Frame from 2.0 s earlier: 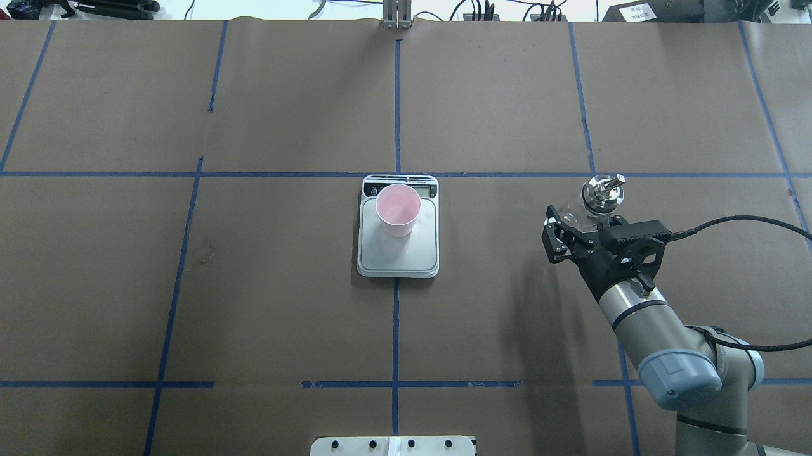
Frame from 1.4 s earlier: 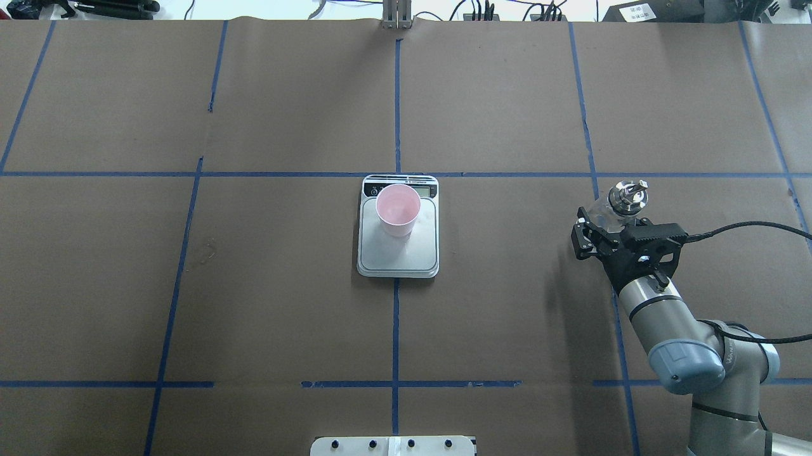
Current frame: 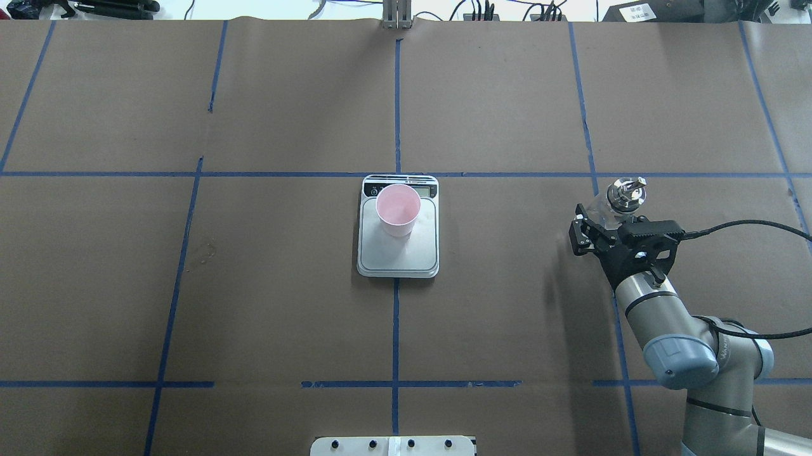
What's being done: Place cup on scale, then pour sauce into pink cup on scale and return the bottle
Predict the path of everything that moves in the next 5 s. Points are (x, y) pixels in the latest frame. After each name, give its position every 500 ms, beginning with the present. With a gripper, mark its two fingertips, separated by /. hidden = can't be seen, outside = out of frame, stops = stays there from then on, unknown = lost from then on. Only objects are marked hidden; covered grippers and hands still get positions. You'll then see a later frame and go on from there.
black robot gripper: (580, 208)/(617, 212) (581, 210)/(617, 213) (579, 212)/(618, 214) (575, 213)/(625, 213) (575, 218)/(627, 217) (577, 231)/(630, 227) (585, 244)/(639, 236) (626, 254)/(679, 244) (676, 231)/(717, 222) (726, 190)/(748, 181) (773, 151)/(778, 143)

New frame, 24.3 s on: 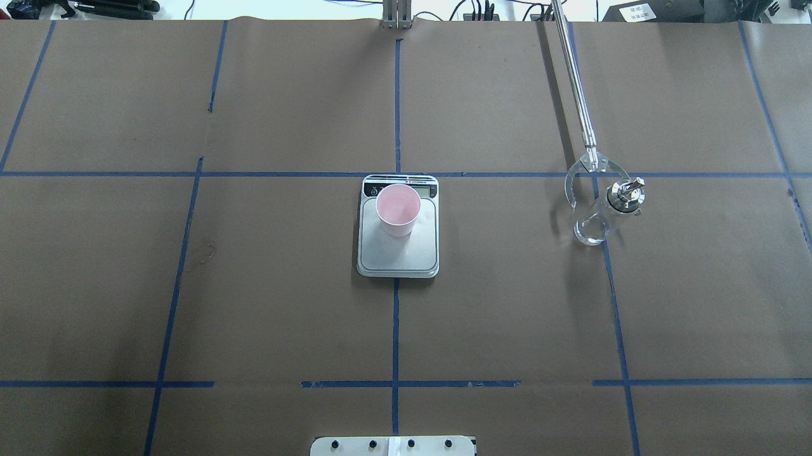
clear glass bottle with metal spout: (609, 212) (606, 205) (603, 199) (599, 187) stops
long metal reacher claw: (575, 213)/(638, 213) (578, 226)/(624, 225) (580, 240)/(609, 236) (576, 227)/(601, 223) (557, 171)/(599, 169) (538, 115)/(597, 115) (624, 18)/(651, 15) outside outside outside outside

